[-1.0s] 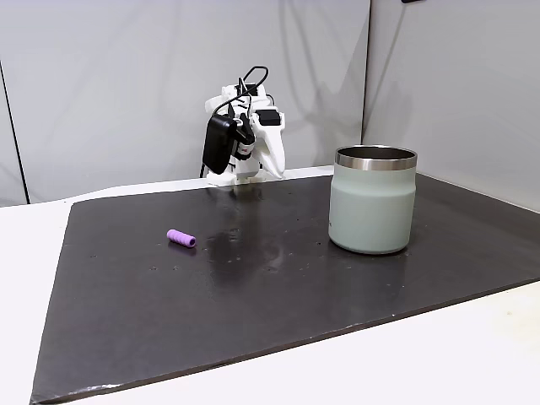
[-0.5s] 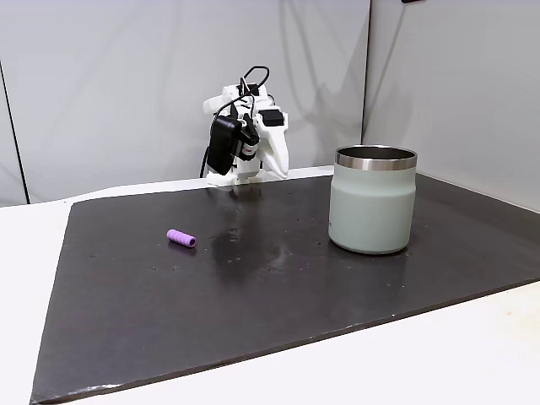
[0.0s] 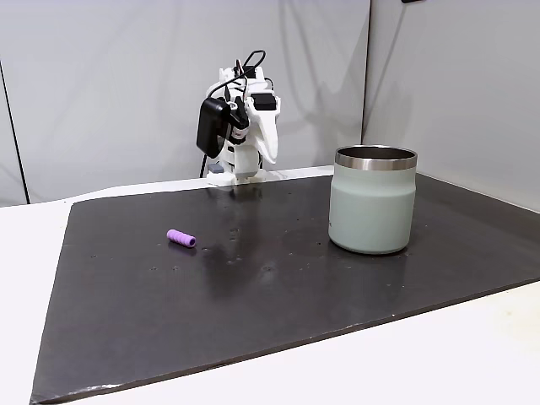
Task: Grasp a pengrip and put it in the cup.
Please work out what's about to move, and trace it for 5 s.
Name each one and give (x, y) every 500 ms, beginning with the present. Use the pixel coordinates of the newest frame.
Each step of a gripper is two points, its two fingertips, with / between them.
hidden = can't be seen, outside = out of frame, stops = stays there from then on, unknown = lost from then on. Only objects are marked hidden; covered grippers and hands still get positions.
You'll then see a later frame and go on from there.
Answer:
purple pen grip: (181, 238) (181, 238) (181, 238) (181, 238) (181, 238) (181, 238) (181, 238) (188, 228) (203, 205) (218, 181) (258, 159)
white robot gripper: (273, 164)/(273, 159) (246, 167)/(247, 164) (233, 175)/(235, 171) (210, 185)/(213, 181) (190, 187)/(193, 183) (169, 197)/(180, 194) (157, 220)/(181, 215) (168, 223)/(192, 216) (188, 203)/(205, 197) (207, 183)/(218, 178) (250, 163)/(254, 158)

